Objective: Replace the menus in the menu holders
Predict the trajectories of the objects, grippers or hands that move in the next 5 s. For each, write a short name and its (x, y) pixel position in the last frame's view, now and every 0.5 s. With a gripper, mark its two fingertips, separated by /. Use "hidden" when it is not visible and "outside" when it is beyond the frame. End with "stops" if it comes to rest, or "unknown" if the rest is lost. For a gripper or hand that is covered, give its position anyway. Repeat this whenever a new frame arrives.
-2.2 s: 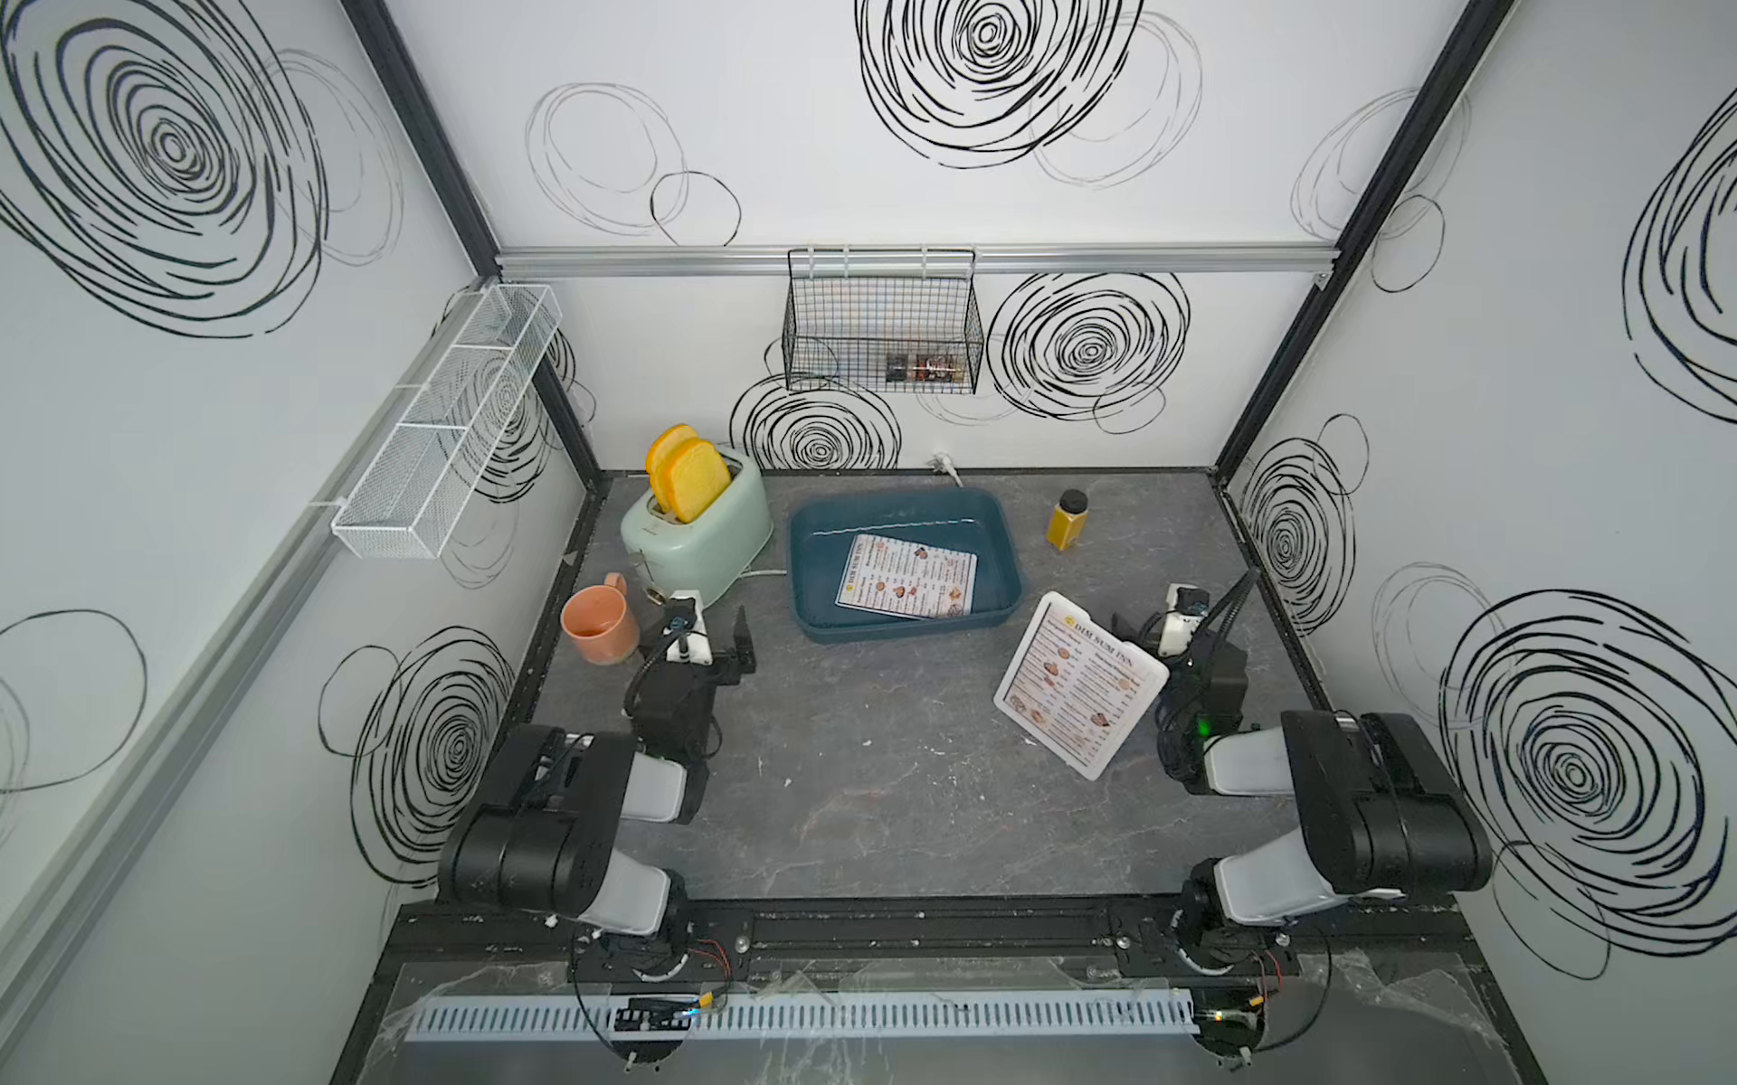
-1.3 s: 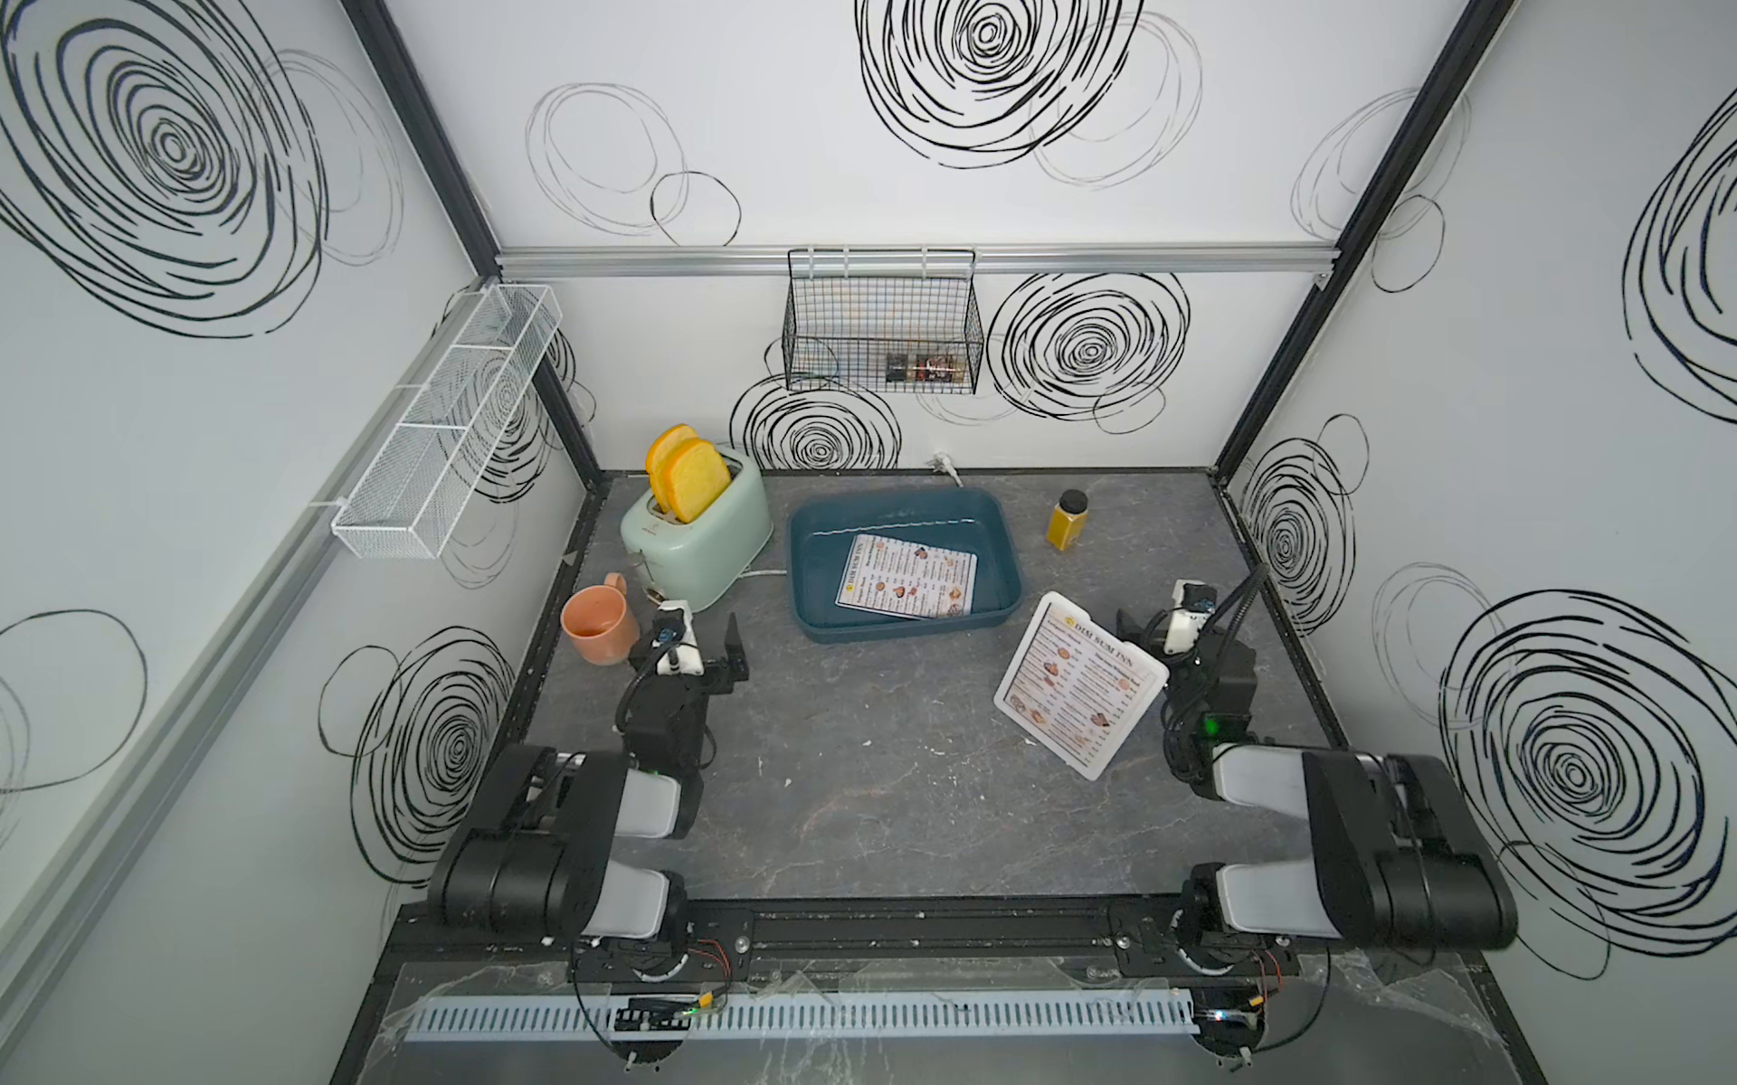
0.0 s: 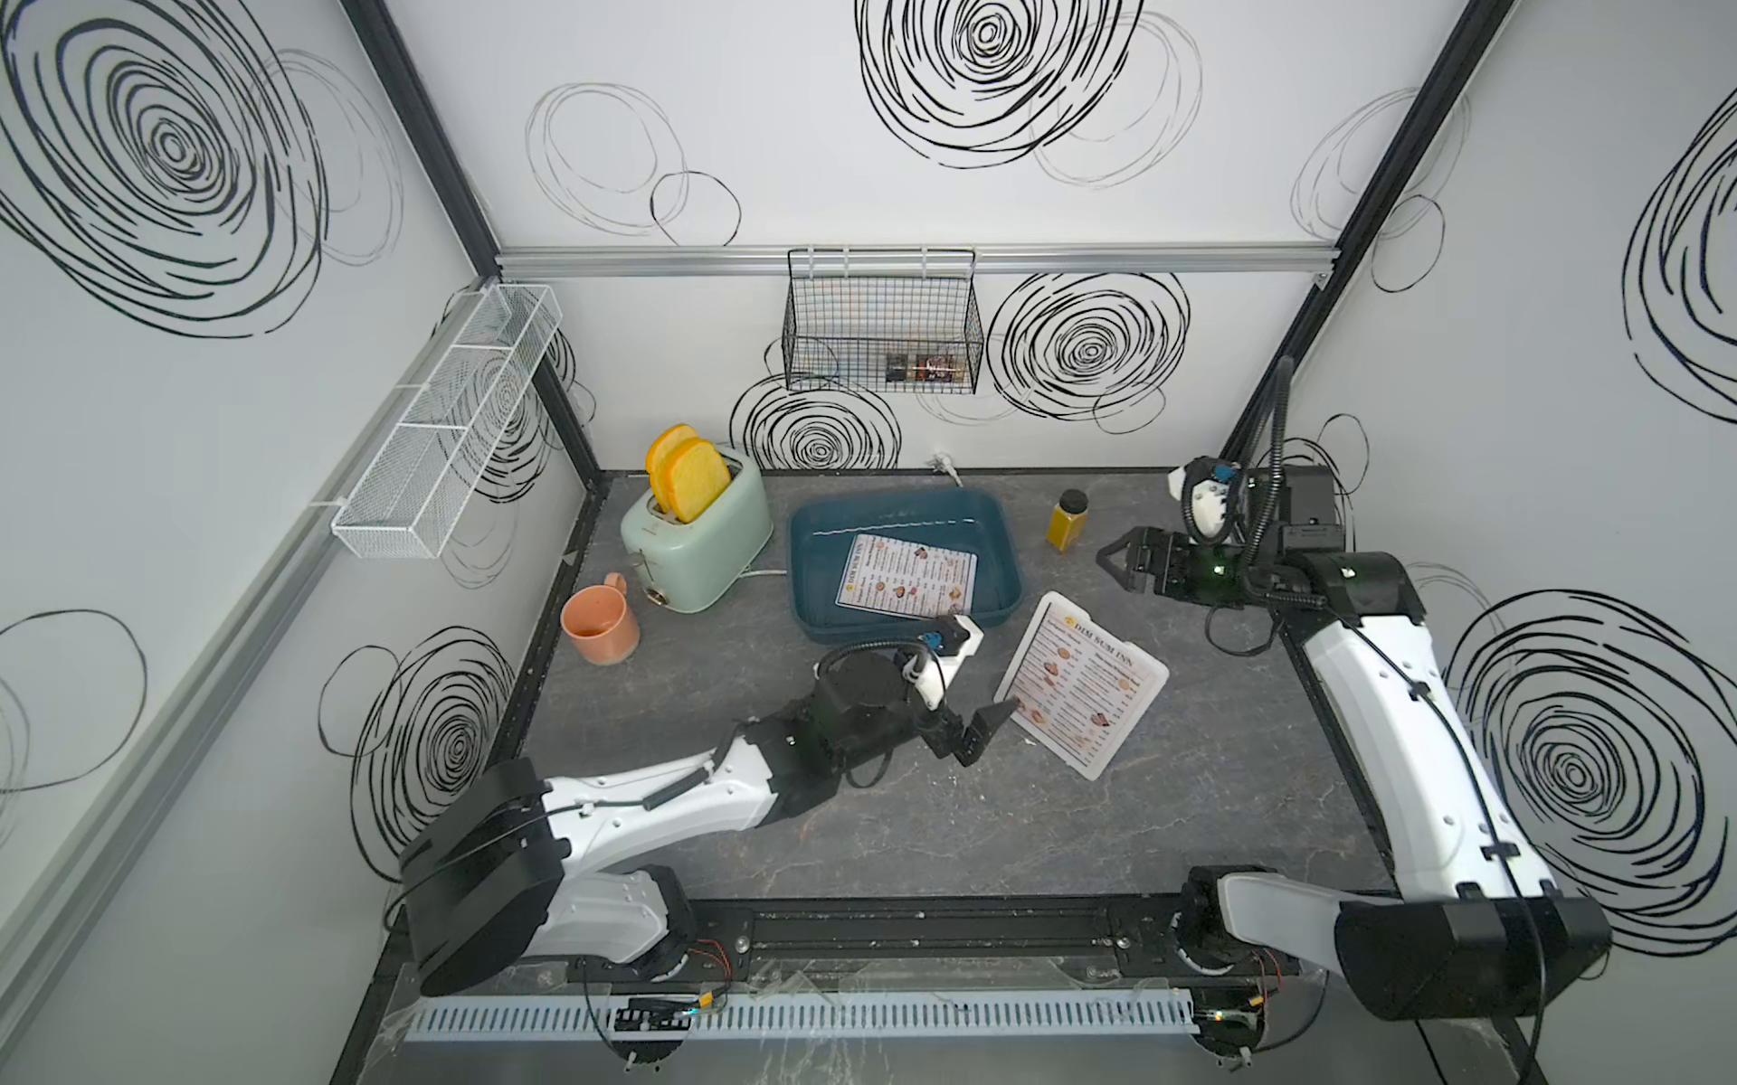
printed paper menu: (1080, 684) (1080, 684) (1069, 692) (1069, 694) (1069, 694) (1071, 692) (1074, 688) (1075, 686) (1082, 677) (1102, 641) (1120, 542)
robot's left gripper: (963, 643)/(1016, 703) (1025, 664)/(1073, 719) (1007, 646)/(1051, 692) (1045, 659)/(1080, 702) (1059, 665)/(1091, 706) (1063, 671)/(1093, 710) (1062, 671)/(1093, 711) (1062, 671)/(1093, 712) (1062, 671)/(1093, 712) (1049, 660)/(1086, 707) (934, 553)/(986, 592)
robot's right gripper: (1103, 556)/(1157, 568) (1097, 641)/(1158, 661) (1074, 667)/(1118, 689) (1087, 629)/(1117, 642) (1076, 635)/(1103, 645) (1070, 640)/(1093, 650) (1099, 604)/(1125, 614) (1096, 638)/(1120, 644) (1102, 648)/(1107, 649) (1132, 602)/(1134, 602) (1131, 512)/(1133, 512)

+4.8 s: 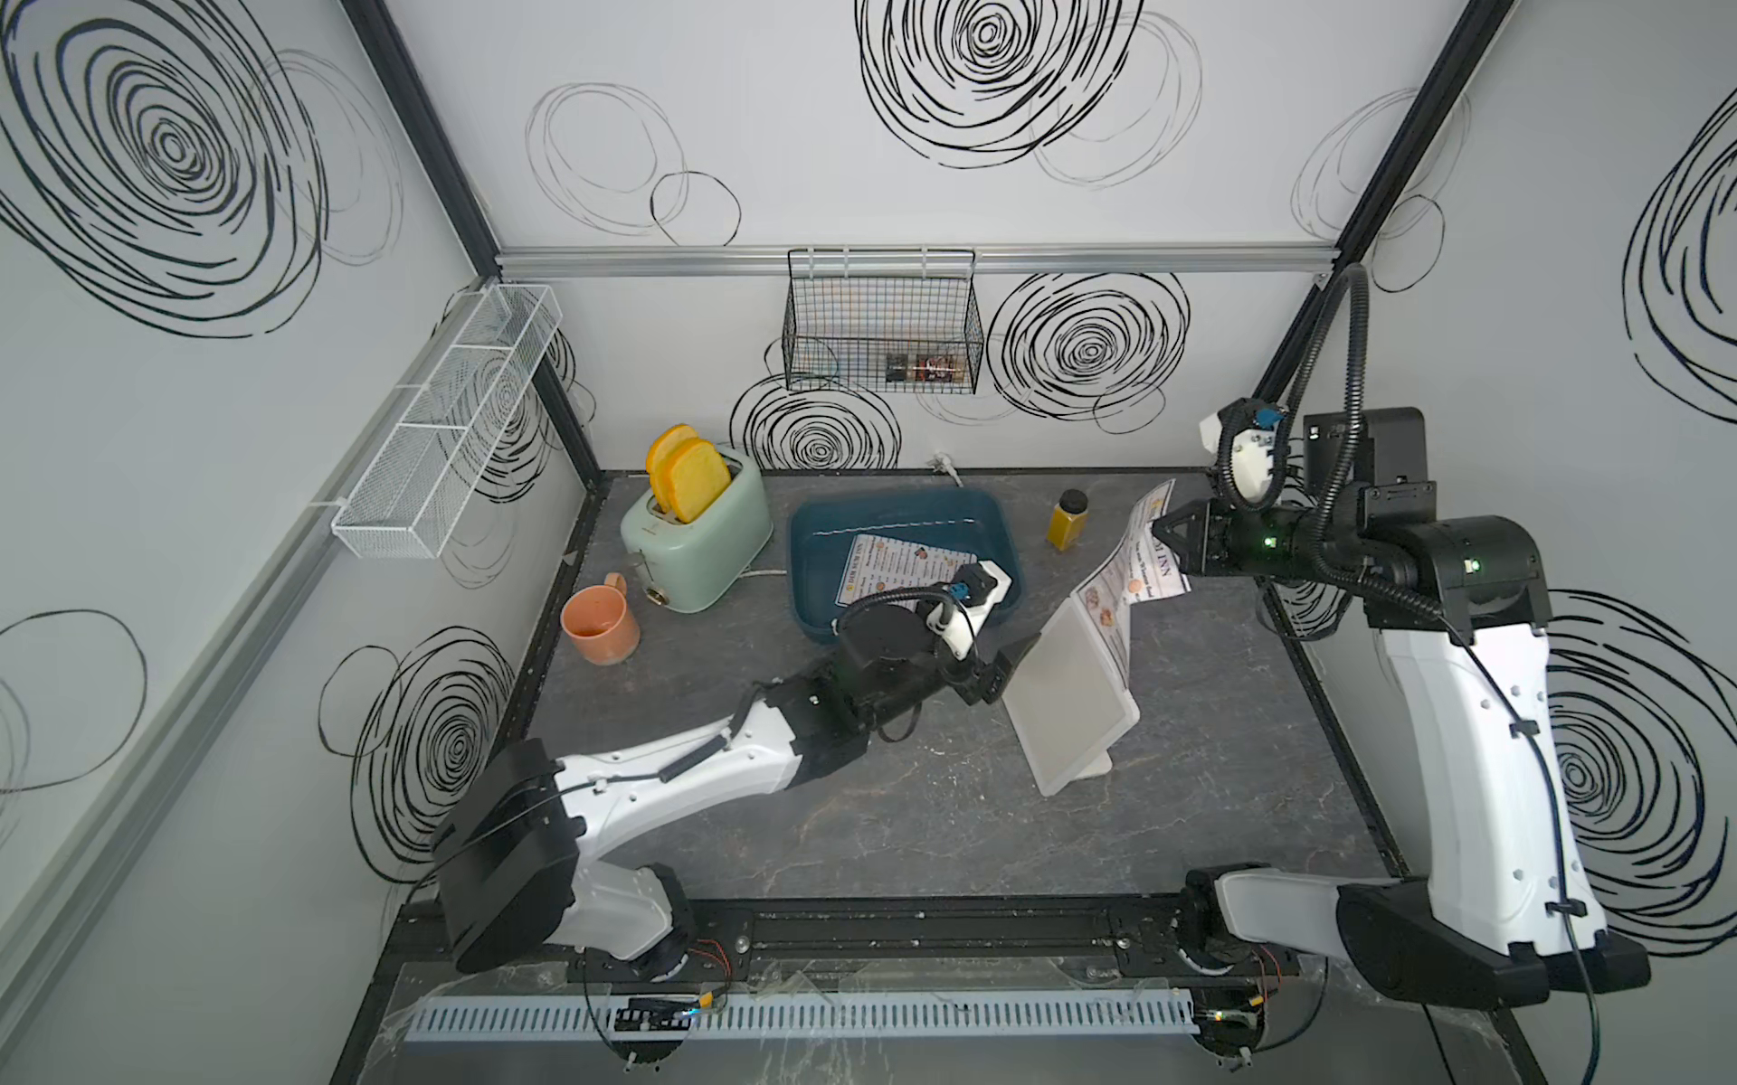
printed paper menu: (1137, 564) (1010, 581) (844, 712) (761, 814) (754, 786) stops
printed paper menu: (907, 578) (907, 578) hidden (907, 578) (907, 578) (907, 578) (907, 578) (907, 578) (905, 577) (887, 574) (851, 573)
robot's left gripper: (990, 589)/(1037, 636) (786, 503)/(853, 520) (554, 539)/(630, 507) (518, 567)/(597, 529) (545, 584)/(618, 551) (560, 586)/(633, 553) (718, 581)/(780, 566) (760, 592)/(820, 580) (784, 604)/(830, 596) (802, 614)/(832, 611) (797, 616)/(848, 611)
robot's right gripper: (1156, 528)/(1158, 528) (1001, 556)/(1003, 556) (778, 777)/(779, 776) (782, 707)/(782, 706) (750, 709)/(750, 708) (755, 702)/(764, 669) (902, 559)/(937, 565) (921, 548)/(967, 570) (944, 574)/(993, 594) (899, 562)/(949, 577) (852, 564)/(897, 575)

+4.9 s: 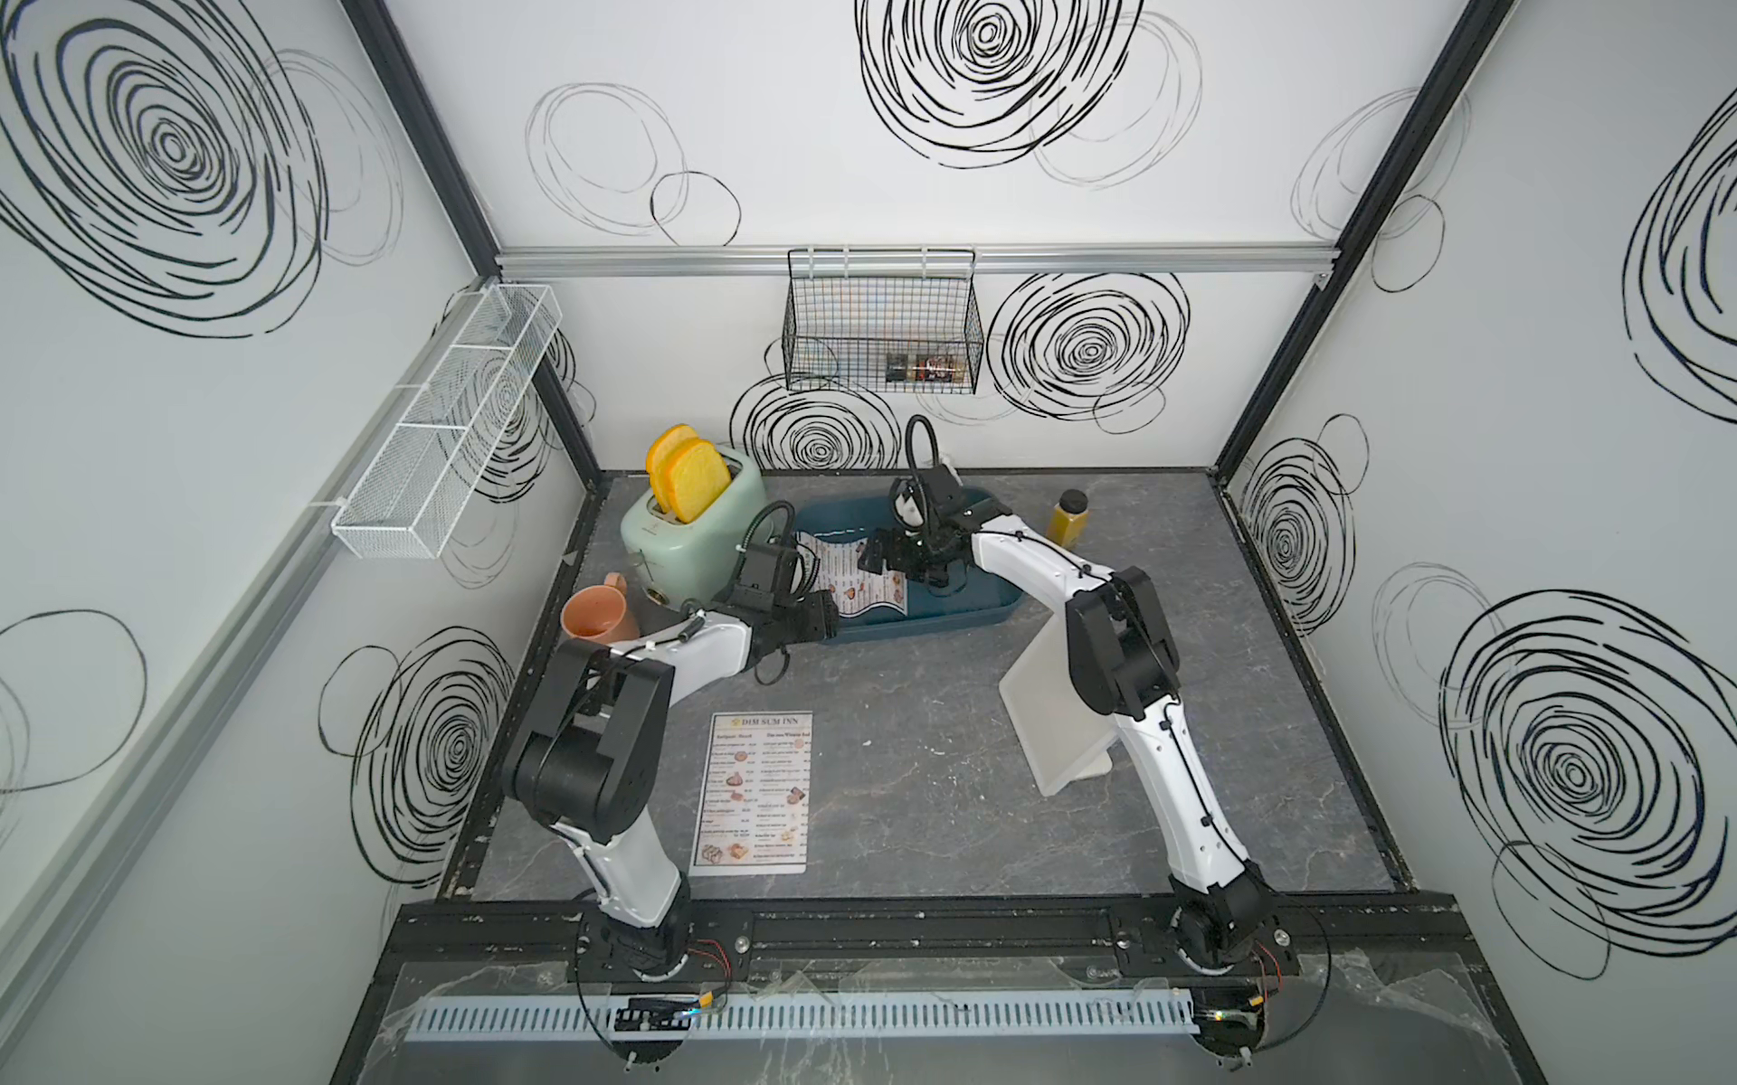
printed paper menu: (850, 572) (856, 575) (872, 563) (889, 548) (926, 489) (934, 464) (926, 475) (920, 489) (931, 516) (958, 572) (985, 628)
robot's left gripper: (803, 618)/(840, 615) (760, 595)/(817, 579) (758, 596)/(814, 580) (747, 576)/(803, 556) (812, 577)/(843, 543) (887, 565)/(879, 523) (895, 544)/(881, 514) (888, 523)/(884, 515) (884, 485)/(884, 484) (884, 517)/(885, 519) (939, 630)/(939, 633)
robot's right gripper: (860, 563)/(907, 574) (850, 569)/(887, 579) (863, 572)/(885, 579) (877, 550)/(893, 560) (914, 479)/(927, 493) (938, 438)/(944, 458) (918, 464)/(924, 485) (921, 477)/(928, 497) (997, 475)/(1025, 511) (1081, 537)/(1124, 499) (1021, 630)/(1042, 543)

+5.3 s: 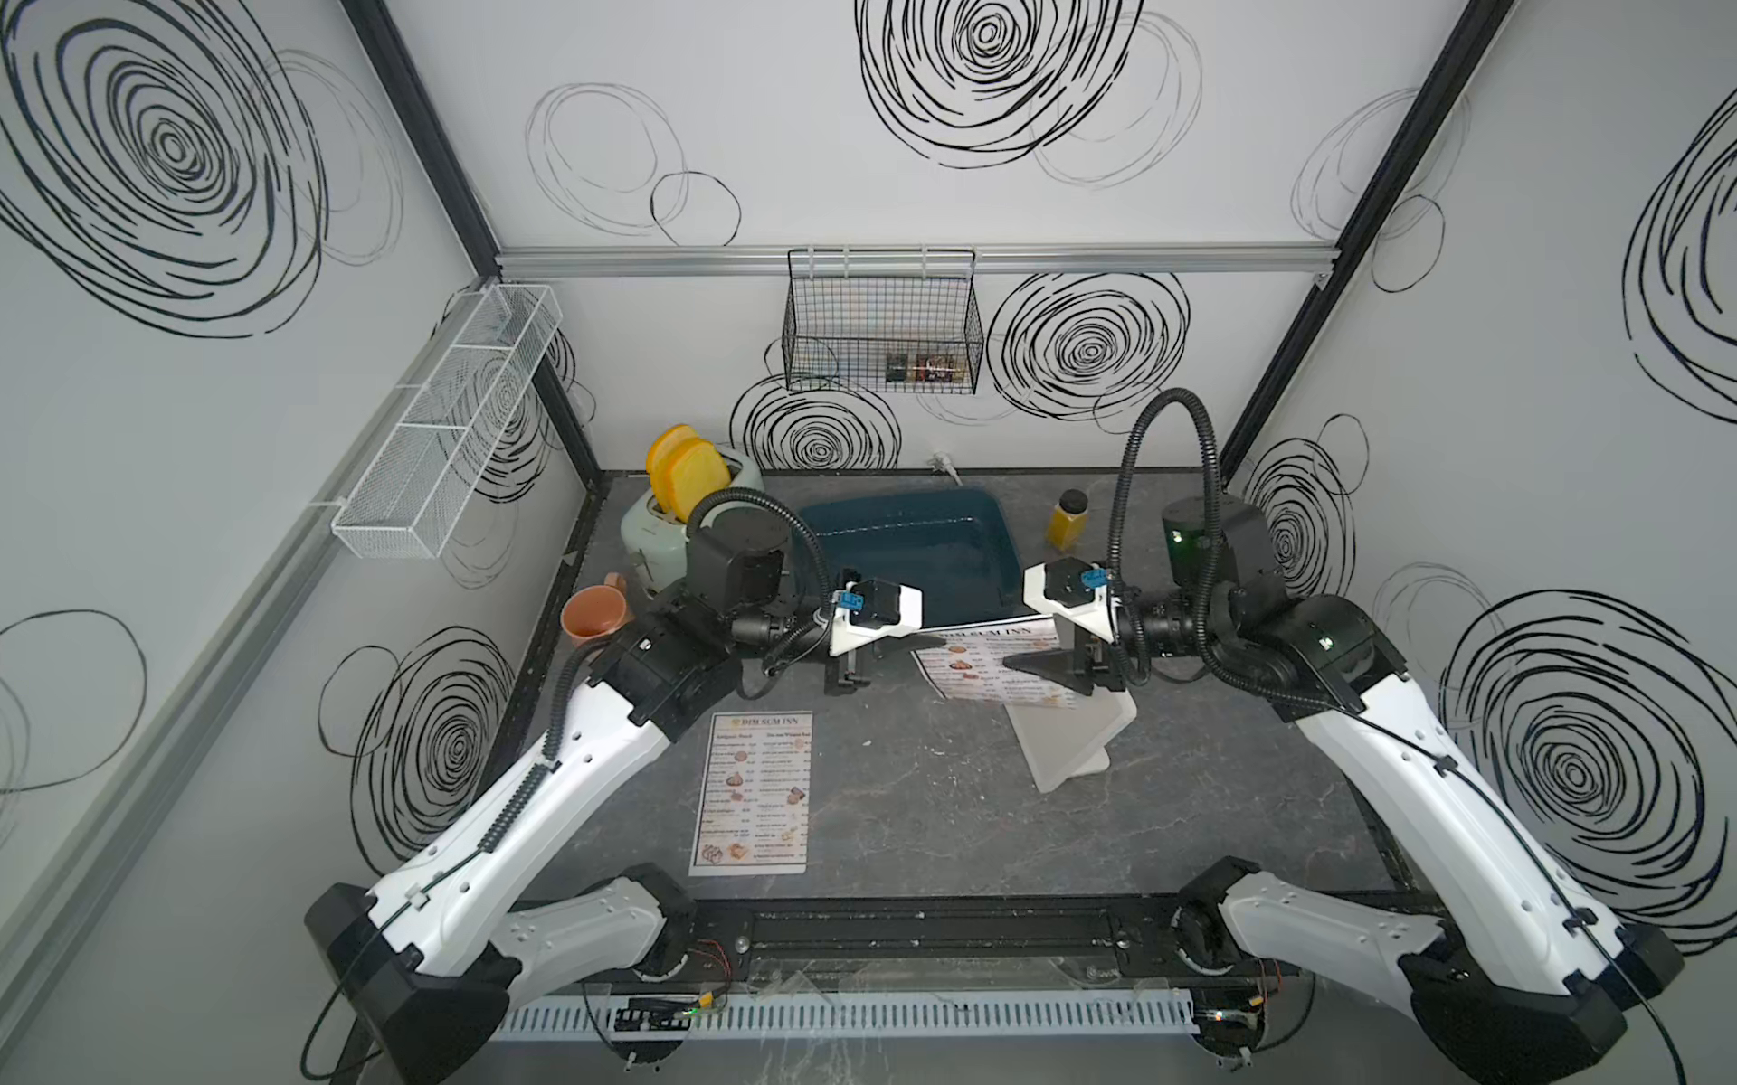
printed paper menu: (1002, 662) (1046, 627) (1091, 592) (1143, 567) (1194, 579) (1192, 587) (1189, 596) (1175, 608) stops
robot's left gripper: (944, 640)/(944, 643) (944, 641)/(944, 644) (946, 606)/(950, 662) (945, 569)/(993, 658) (1048, 693)/(1087, 785) (1048, 698)/(1093, 776) stops
robot's right gripper: (1006, 662)/(1010, 599) (1016, 667)/(1019, 629) (1028, 638)/(1028, 636) (1144, 585)/(1146, 585) (1202, 577)/(1203, 577) (1196, 587)/(1197, 588) (1184, 602)/(1184, 602) stops

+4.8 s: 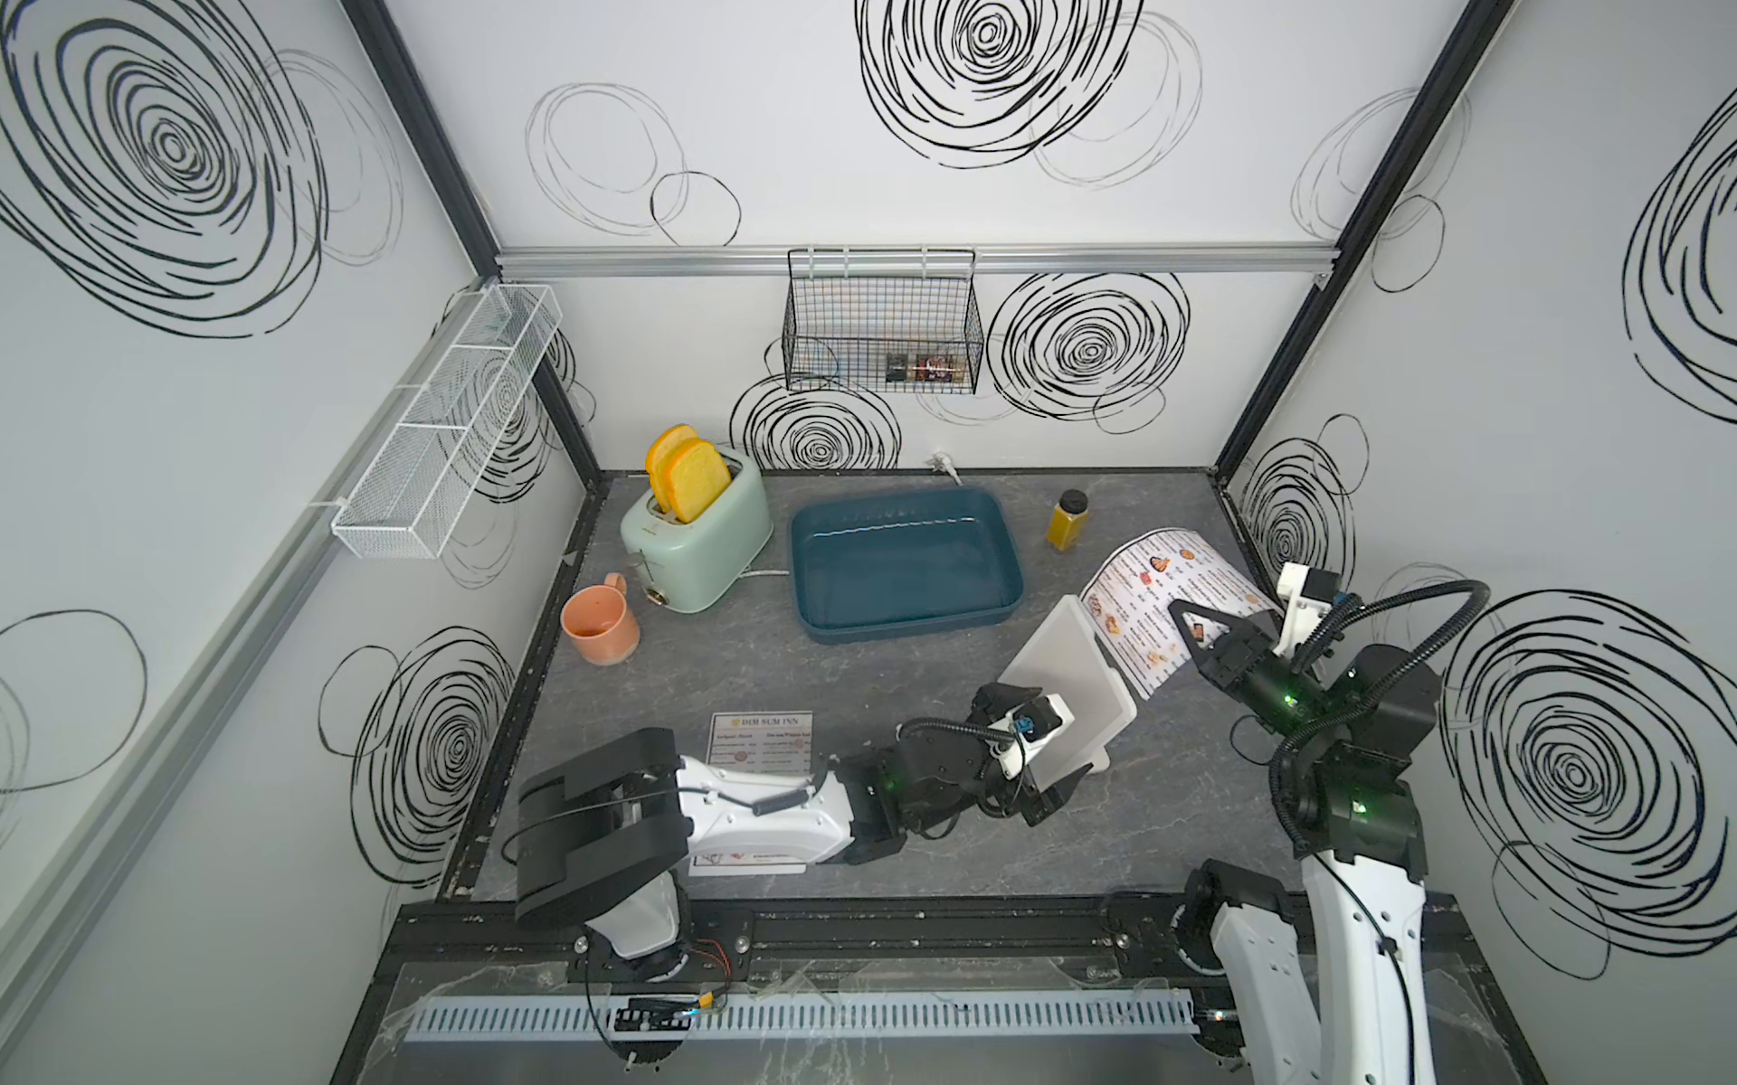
robot's left gripper: (1041, 691)/(1089, 764) (1040, 691)/(1089, 764) (1041, 691)/(1089, 764) (1041, 691)/(1089, 764) (1040, 691)/(1089, 764) (1040, 691)/(1089, 764) (1039, 689)/(1088, 761) (1035, 684)/(1086, 755) (1033, 680)/(1085, 751) (1025, 665)/(1083, 734) (1020, 660)/(1080, 727)
robot's right gripper: (1172, 604)/(1173, 604) (1172, 610)/(1173, 611) (1173, 605)/(1173, 605) (1172, 612)/(1172, 612) (1177, 619)/(1178, 620) (1181, 618)/(1182, 619) (1158, 619)/(1159, 620) (1164, 613)/(1165, 613) (1152, 620)/(1153, 621) (1140, 633)/(1142, 634) (1140, 634)/(1145, 635)

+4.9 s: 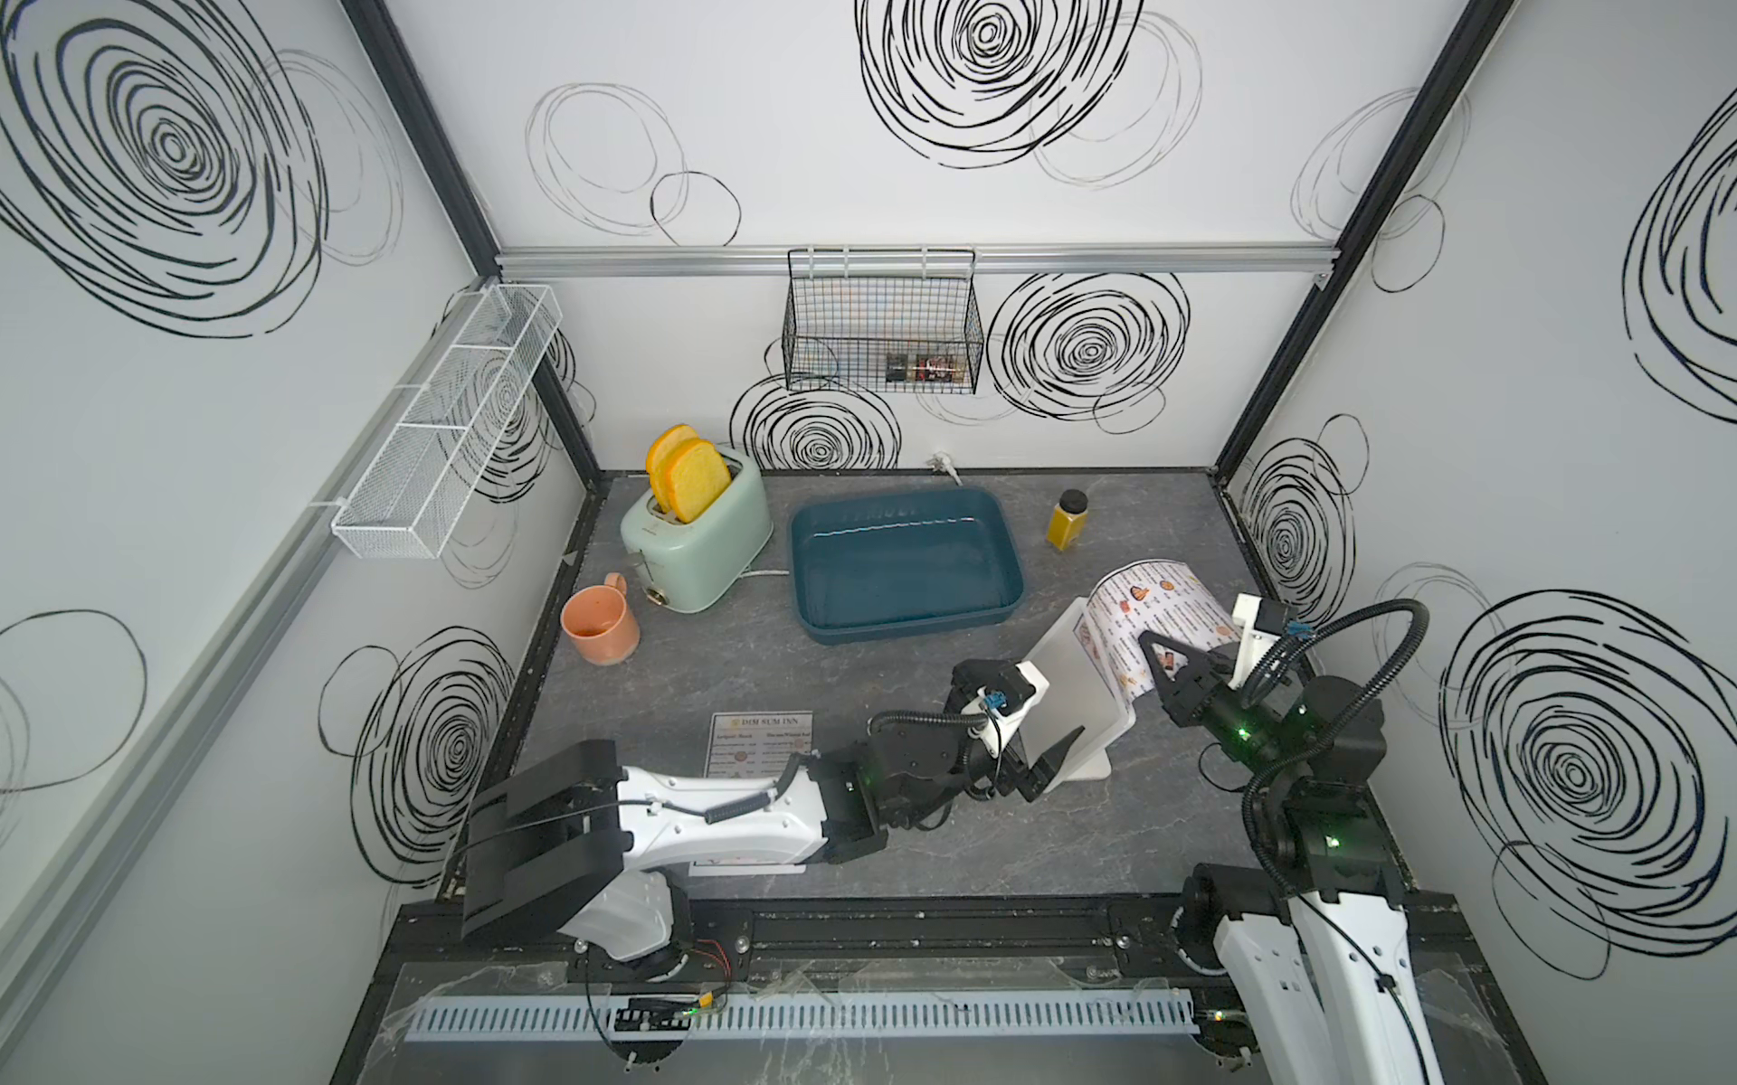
printed paper menu: (1156, 627) (1159, 619) (1145, 632) (1142, 635) (1135, 630) (1132, 640) (1117, 649) (1103, 655) (1088, 670) stops
robot's left gripper: (1021, 660)/(1080, 727) (1018, 658)/(1078, 724) (1017, 658)/(1078, 723) (1017, 658)/(1078, 723) (1014, 653)/(1075, 718) (1013, 651)/(1074, 715) (1010, 646)/(1071, 710) (1009, 640)/(1072, 702) (1016, 620)/(1082, 673) (1011, 622)/(1077, 671) (1016, 607)/(1075, 635)
robot's right gripper: (1139, 635)/(1145, 636) (1144, 629)/(1145, 629) (1129, 641)/(1140, 641) (1136, 630)/(1140, 630) (1118, 651)/(1131, 650) (1133, 630)/(1140, 630) (1114, 650)/(1135, 649) (1122, 640)/(1128, 639) (1106, 646)/(1130, 645) (1100, 643)/(1107, 643) (1140, 612)/(1162, 616)

